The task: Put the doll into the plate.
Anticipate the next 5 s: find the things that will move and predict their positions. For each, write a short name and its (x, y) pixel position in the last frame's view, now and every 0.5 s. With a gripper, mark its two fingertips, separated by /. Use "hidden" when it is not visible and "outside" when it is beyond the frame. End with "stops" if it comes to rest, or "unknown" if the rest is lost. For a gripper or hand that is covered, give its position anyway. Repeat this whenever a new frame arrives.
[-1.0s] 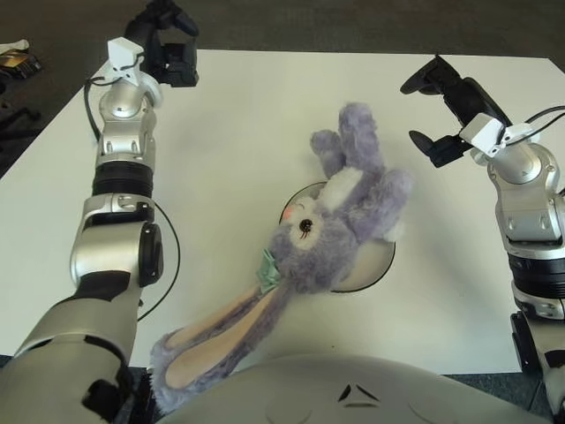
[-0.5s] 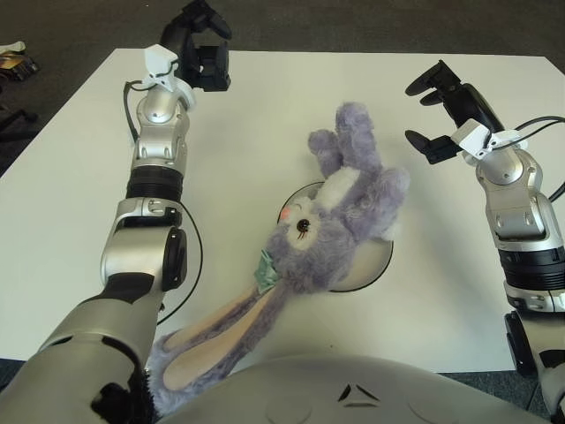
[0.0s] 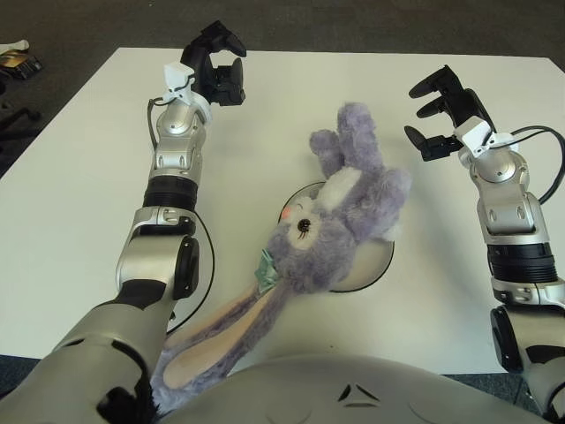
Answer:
left gripper: (238, 58)/(245, 55) (244, 75)/(252, 72) (243, 89)/(249, 85) (240, 102)/(246, 98) (231, 112)/(236, 108) (227, 124)/(232, 119) (224, 132)/(228, 128) (227, 142)/(231, 136) (230, 146)/(233, 140) stops
right gripper: (404, 127)/(410, 95) (416, 102)/(419, 92) (426, 104)/(428, 100) (430, 111)/(431, 107) (425, 120)/(426, 117) (420, 131)/(421, 127) (418, 139)/(418, 135) (416, 142)/(414, 138) (414, 143)/(412, 141) (410, 145)/(409, 142) (407, 149)/(407, 147)

